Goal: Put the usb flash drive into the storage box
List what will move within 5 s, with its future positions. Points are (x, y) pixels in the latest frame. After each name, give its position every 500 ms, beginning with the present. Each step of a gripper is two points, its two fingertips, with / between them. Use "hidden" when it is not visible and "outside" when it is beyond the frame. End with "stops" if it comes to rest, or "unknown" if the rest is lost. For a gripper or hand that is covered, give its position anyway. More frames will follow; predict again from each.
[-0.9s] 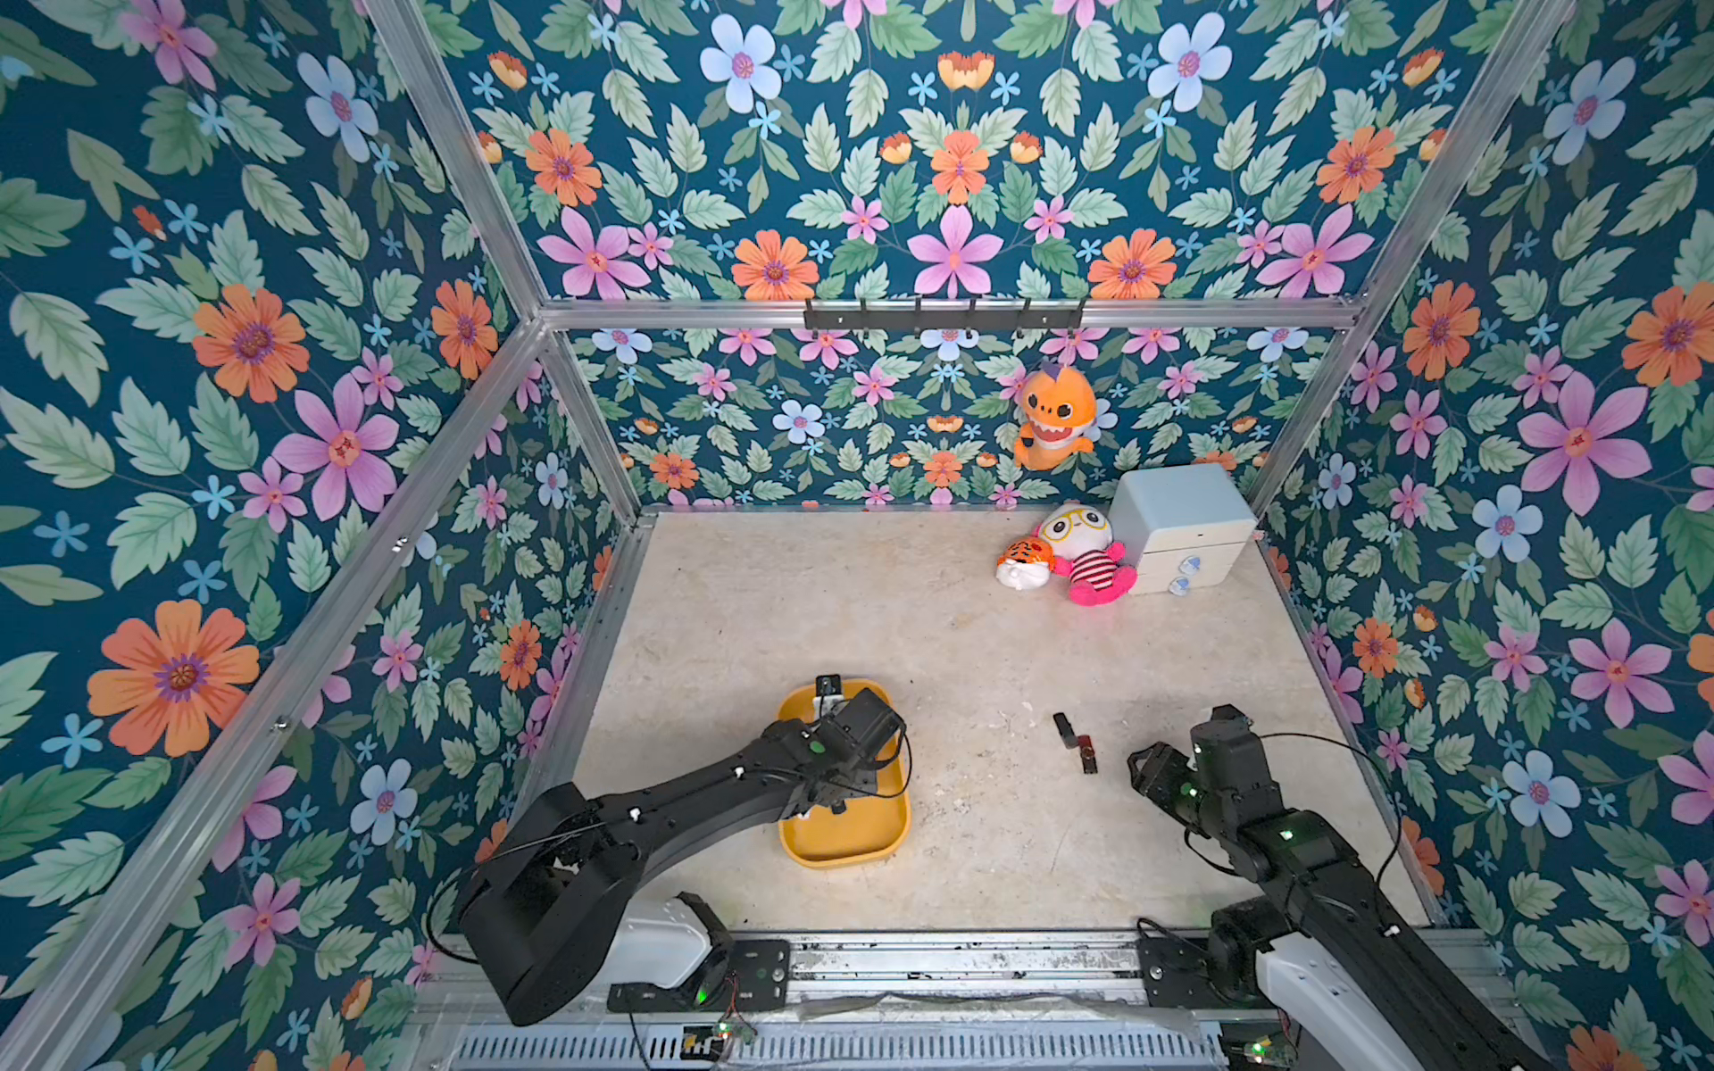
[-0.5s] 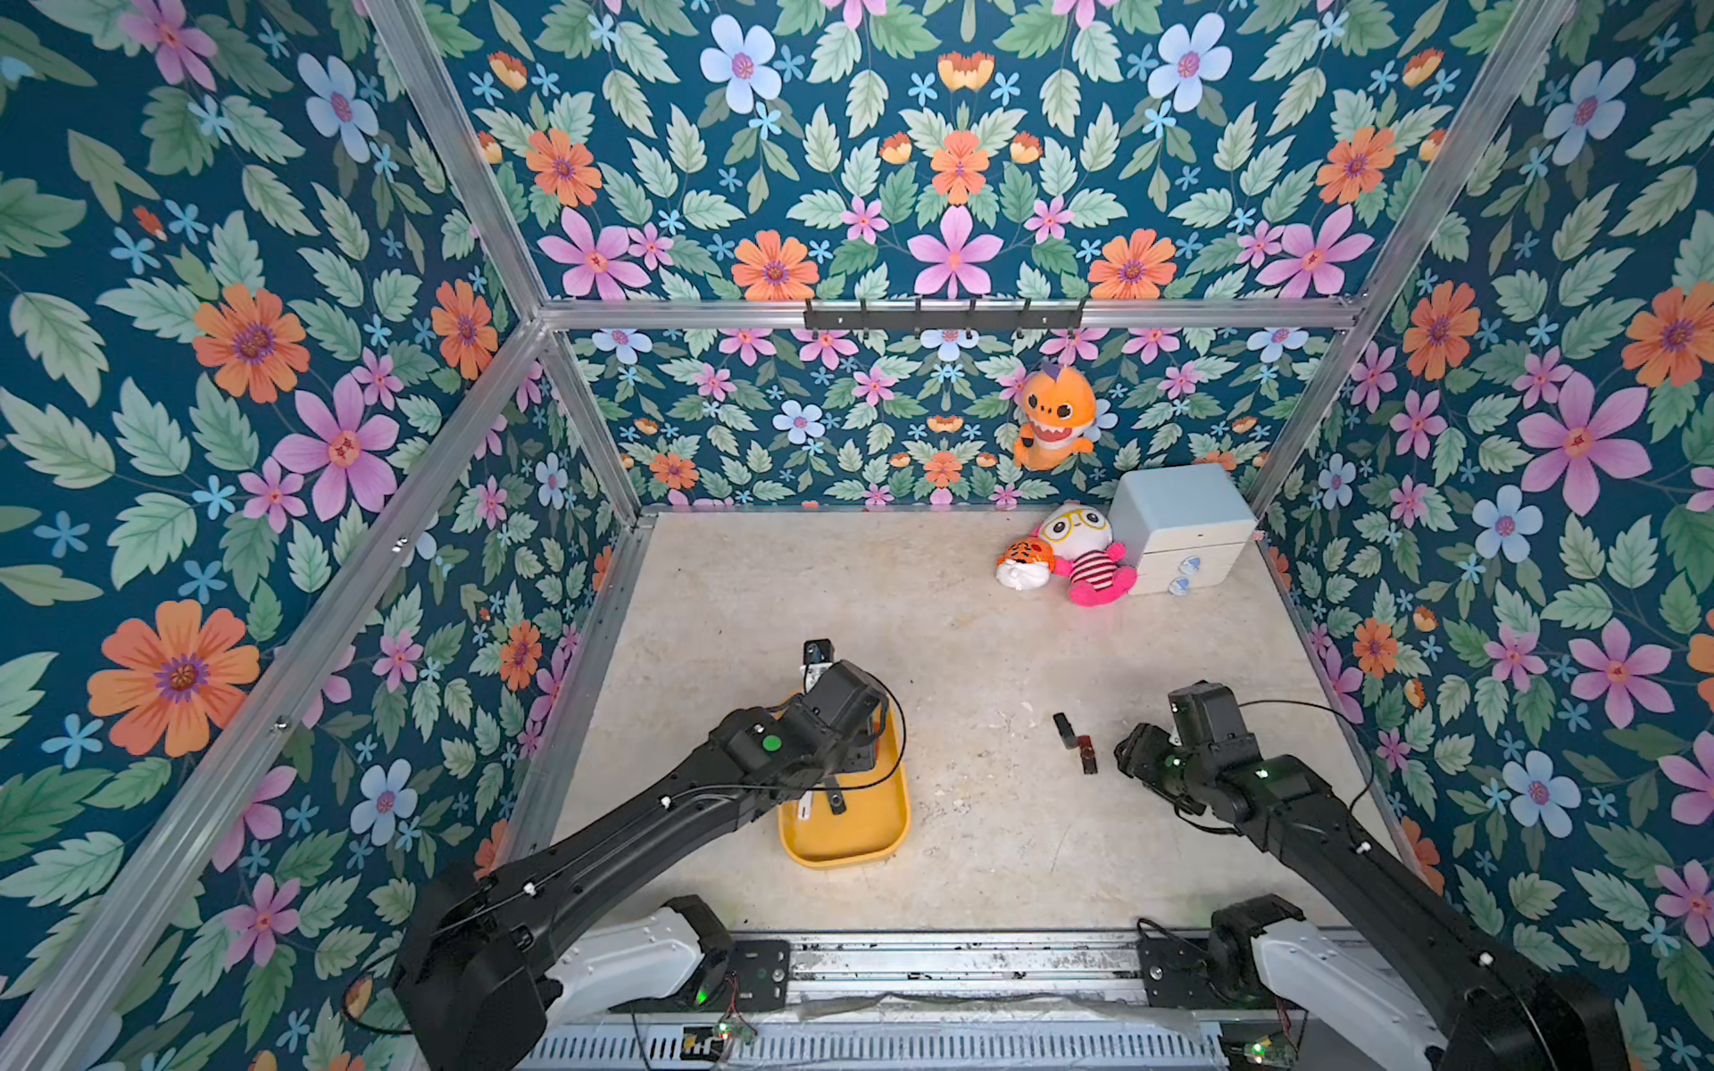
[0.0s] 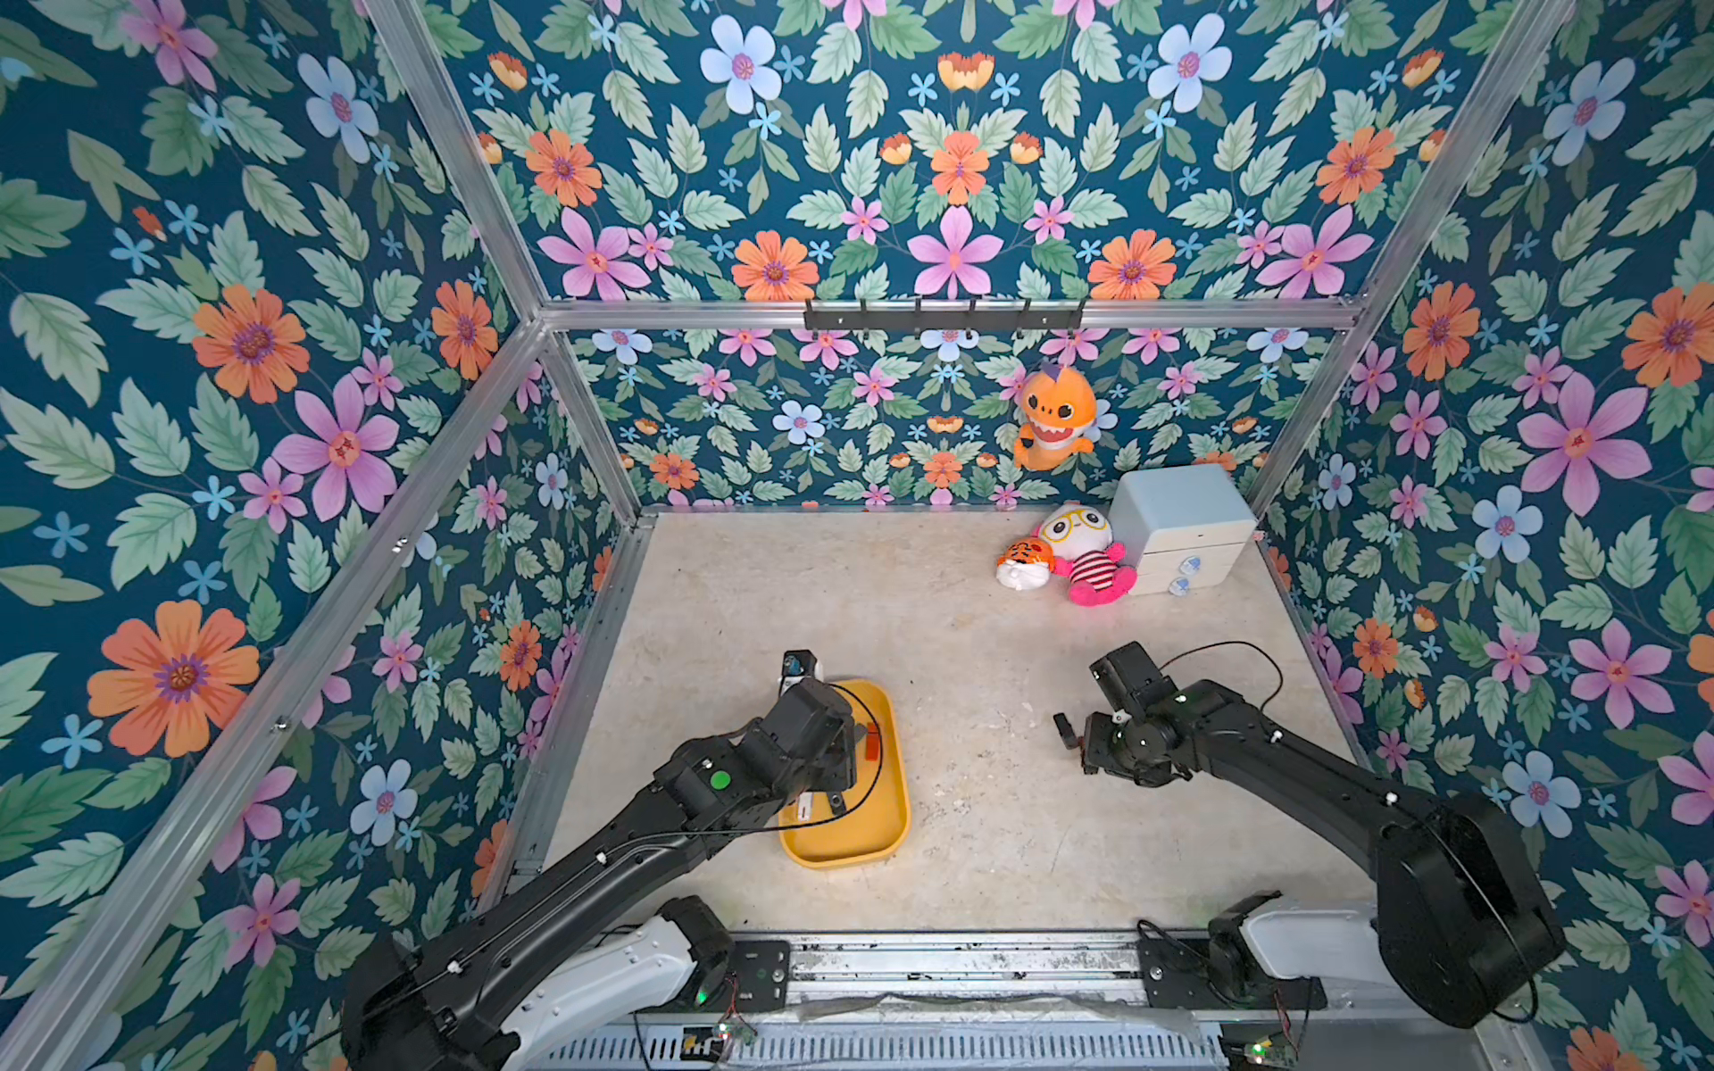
red and black USB flash drive: (1087, 755) hidden hidden hidden hidden hidden hidden (857, 793) (857, 793) hidden hidden
robot's left gripper: (809, 744)/(853, 743) (806, 746)/(850, 745) (805, 748)/(849, 747) (794, 744)/(839, 741) (746, 732)/(799, 720) (730, 741)/(784, 727) (734, 739)/(788, 724) (760, 725)/(815, 713) (991, 720)/(1039, 723) (1046, 726)/(1088, 727) (1052, 722)/(1079, 728)
robot's right gripper: (1085, 754)/(1122, 764) (1078, 758)/(1106, 763) (1082, 762)/(1094, 764) (1069, 729)/(1082, 730) (863, 773)/(877, 772) (851, 795)/(865, 794) (849, 797)/(877, 795) (941, 731)/(977, 734) (1148, 746)/(1182, 769) stops

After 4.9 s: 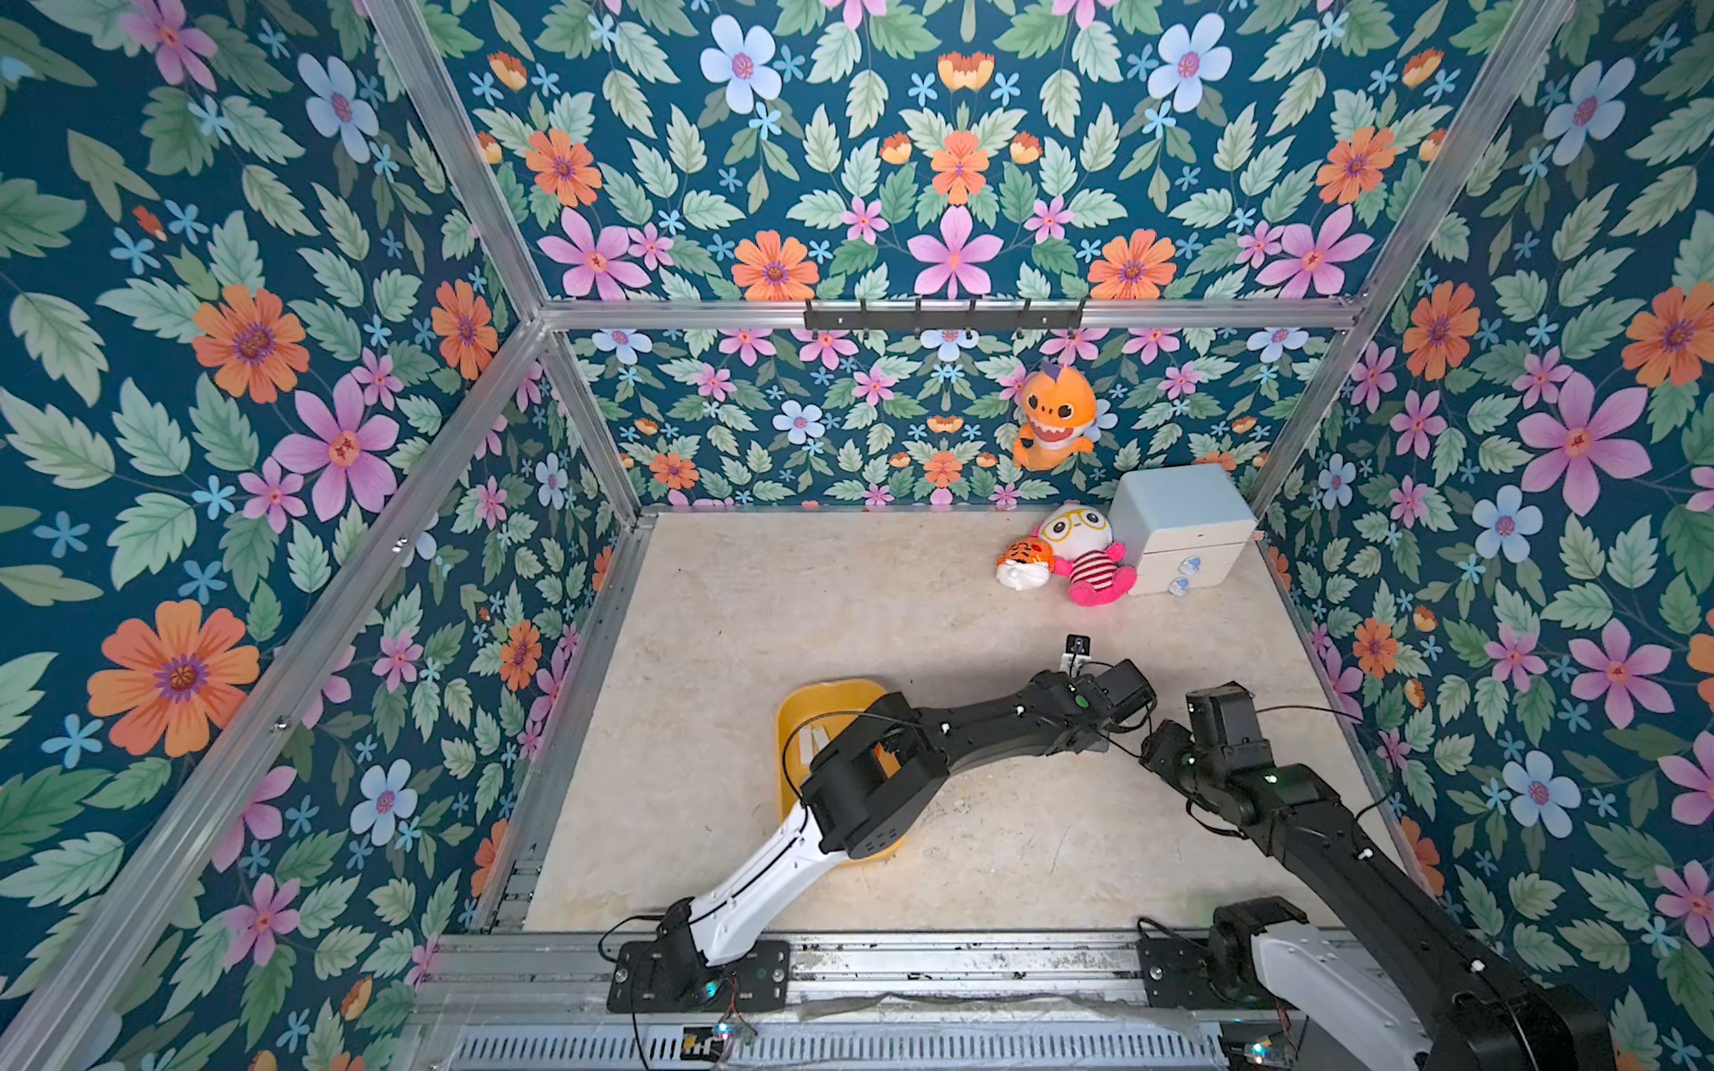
robot's left gripper: (1052, 720)/(1081, 725) (1049, 731)/(1065, 736) (1051, 742)/(1062, 746) (972, 721)/(984, 724) (849, 782)/(862, 781) (866, 793)/(885, 789) (851, 712)/(901, 704) (639, 719)/(707, 683) (637, 696)/(700, 669) (671, 653)/(735, 641) (673, 652)/(737, 641)
robot's right gripper: (1144, 743)/(1177, 766) (1144, 743)/(1177, 766) (1144, 743)/(1177, 766) (1144, 744)/(1177, 767) (1144, 743)/(1177, 766) (1142, 742)/(1175, 765) (1142, 732)/(1175, 755) (1143, 666)/(1207, 688) (1163, 648)/(1230, 667) (1184, 652)/(1250, 676) (1183, 650)/(1247, 673)

